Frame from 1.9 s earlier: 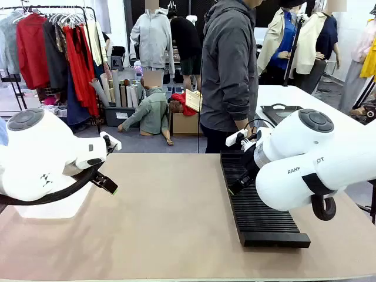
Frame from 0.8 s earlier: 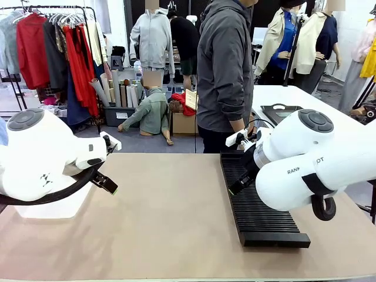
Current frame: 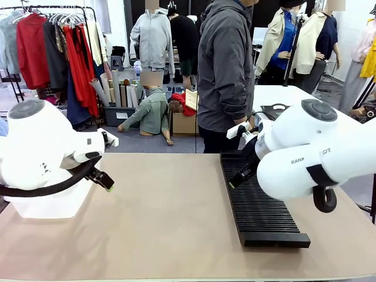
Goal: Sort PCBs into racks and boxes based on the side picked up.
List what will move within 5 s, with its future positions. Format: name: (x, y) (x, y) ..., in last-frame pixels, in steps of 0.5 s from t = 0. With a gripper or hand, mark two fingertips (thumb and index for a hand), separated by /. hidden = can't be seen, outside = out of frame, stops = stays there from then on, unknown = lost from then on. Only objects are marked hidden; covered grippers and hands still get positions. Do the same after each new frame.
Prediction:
black tray: (286, 117) (286, 117) (285, 115) (276, 112) (249, 119) (209, 131) (178, 138) (168, 141) (171, 141) stops
green circuit board: hidden hidden hidden hidden (239, 122) (194, 133) (163, 138) (153, 140) (159, 137) (162, 135) (163, 137)
green circuit board: hidden hidden hidden (274, 109) (253, 116) (221, 130) (194, 139) (186, 143) (189, 142) stops
hand on the left: (254, 131)/(253, 139) (275, 121)/(276, 128) (289, 117)/(291, 123) (273, 120)/(276, 125) (225, 122)/(227, 127) (168, 129)/(169, 136) (140, 128)/(127, 132) (164, 133)/(136, 137) (163, 134)/(147, 132) (161, 129)/(158, 128) (160, 129)/(164, 127)
hand on the right: outside outside outside (263, 98)/(270, 100) (255, 107)/(264, 110) (236, 124)/(243, 128) (217, 134)/(219, 141) (210, 136)/(210, 145) (211, 136)/(213, 144) (208, 137)/(214, 144) (204, 136)/(213, 143)
robot's left gripper: (112, 190)/(92, 179) (105, 169)/(83, 165) (91, 131)/(80, 147) (65, 120)/(61, 142) (53, 121)/(51, 144) (57, 122)/(54, 145) stops
robot's right gripper: (251, 172)/(232, 184) (264, 161)/(242, 164) (272, 147)/(259, 129) (293, 148)/(298, 123) (303, 157)/(308, 132) stops

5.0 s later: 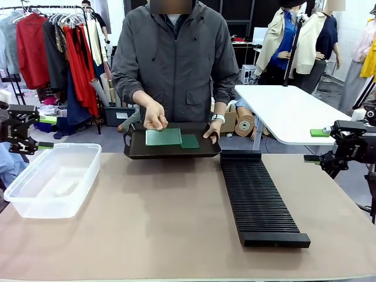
black tray: (172, 140) (167, 140) (163, 142) (164, 142) (166, 142) (166, 142) (167, 142) stops
green circuit board: (163, 137) (163, 142) (159, 143) (160, 143) (162, 145) (164, 145) (170, 145) stops
green circuit board: (189, 142) (184, 140) (180, 141) (181, 142) (183, 143) stops
hand on the left: (160, 129)/(164, 127) (160, 133)/(164, 131) (157, 134)/(161, 132) (158, 134)/(162, 132) (160, 136)/(164, 133) (163, 136)/(167, 134) (168, 136)/(172, 133) stops
hand on the right: (204, 136)/(213, 143) (199, 135)/(208, 140) (196, 136)/(204, 141) (197, 136)/(206, 142) (199, 138)/(207, 144) (200, 139)/(209, 145) stops
robot's right gripper: (304, 158)/(309, 133) (295, 159)/(300, 136) (274, 159)/(278, 139) (248, 152)/(252, 134) (225, 149)/(229, 132) (205, 151)/(207, 135) (187, 153)/(189, 137) (177, 149)/(178, 133) (178, 152)/(178, 135) (177, 151)/(177, 138) (177, 147)/(177, 143)

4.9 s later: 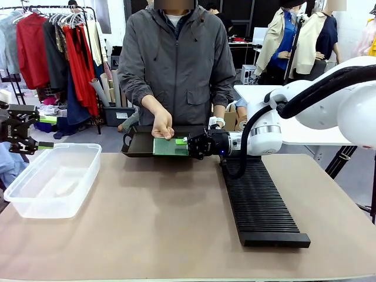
green circuit board: (171, 147) (171, 147) (172, 147) (172, 147) (172, 147) (172, 147) (172, 147) (172, 147) (177, 145) (206, 143) (233, 145)
hand on the left: (169, 139)/(172, 136) (169, 139)/(172, 136) (169, 139)/(172, 136) (168, 138)/(171, 136) (159, 134)/(159, 136) (135, 136)/(129, 141) (124, 139)/(117, 142) (123, 140)/(117, 142) (124, 139)/(117, 141) (125, 138)/(119, 140) (129, 137)/(123, 138)
robot's right gripper: (177, 148)/(177, 142) (177, 146)/(177, 145) (177, 146)/(177, 146) (177, 146)/(177, 146) (177, 146)/(177, 146) (177, 146)/(177, 146) (177, 146)/(177, 146) (177, 146)/(177, 146) (179, 146)/(179, 145) (214, 142)/(214, 141) (241, 143)/(241, 142)

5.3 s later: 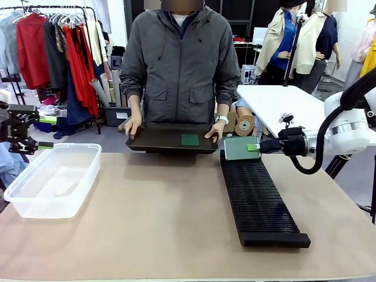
black tray: (172, 138) (170, 139) (165, 141) stops
green circuit board: (242, 148) (250, 149) (254, 152) (254, 156) (252, 163) (251, 167) stops
green circuit board: (190, 140) (189, 141) (184, 143) stops
hand on the left: (132, 135)/(127, 136) (131, 136)/(126, 137) (126, 138)/(120, 139) stops
hand on the right: (206, 136)/(214, 142) (205, 137)/(213, 143) (200, 139)/(209, 145) stops
robot's right gripper: (248, 148)/(248, 147) (255, 150)/(255, 150) (260, 153)/(260, 153) (260, 158)/(261, 158) (258, 164)/(259, 164) (257, 168)/(257, 168) stops

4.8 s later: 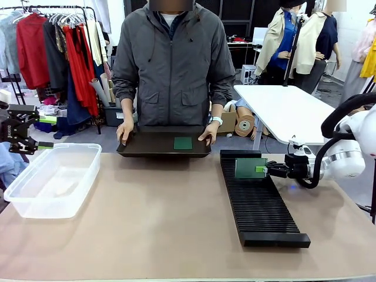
hand on the right: (199, 139)/(208, 145) (199, 139)/(208, 145) (199, 139)/(208, 145) (199, 139)/(207, 144) (199, 138)/(207, 143) (199, 138)/(207, 143) (199, 137)/(207, 143) (203, 133)/(215, 140) (193, 133)/(207, 139) (183, 133)/(200, 138) (178, 133)/(195, 136)
robot's right gripper: (257, 169)/(257, 169) (257, 170)/(257, 170) (255, 170)/(256, 170) (256, 171)/(256, 171) (255, 171)/(255, 172) (255, 172)/(255, 172) (255, 172)/(255, 173) (256, 168)/(259, 174) (258, 166)/(263, 175) stops

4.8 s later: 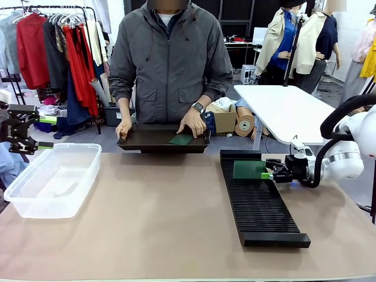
green circuit board: (182, 139) (182, 138) (183, 138) (183, 138) (178, 135) (169, 131) (161, 126) (161, 127) (160, 127) (161, 128) (163, 131)
hand on the right: (177, 133)/(195, 137) (178, 133)/(195, 134) (180, 133)/(194, 133) (183, 131)/(193, 133) (179, 127)/(187, 129) (171, 121)/(178, 124) (163, 115)/(169, 119) (163, 115)/(169, 119) (162, 115)/(168, 119) (163, 116)/(169, 120) (165, 118)/(171, 122)
robot's left gripper: (56, 122)/(53, 145) (56, 122)/(53, 145) (56, 122)/(53, 145) (56, 122)/(53, 145) (56, 122)/(53, 145) (56, 122)/(53, 145) (56, 122)/(53, 145) (56, 122)/(53, 145) (74, 116)/(73, 139) (108, 118)/(107, 139) (137, 117)/(136, 134)
robot's right gripper: (258, 166)/(263, 175) (258, 166)/(263, 175) (257, 164)/(263, 173) (261, 145)/(269, 152) (260, 137)/(273, 133) (265, 145)/(279, 128) (272, 153)/(284, 129) stops

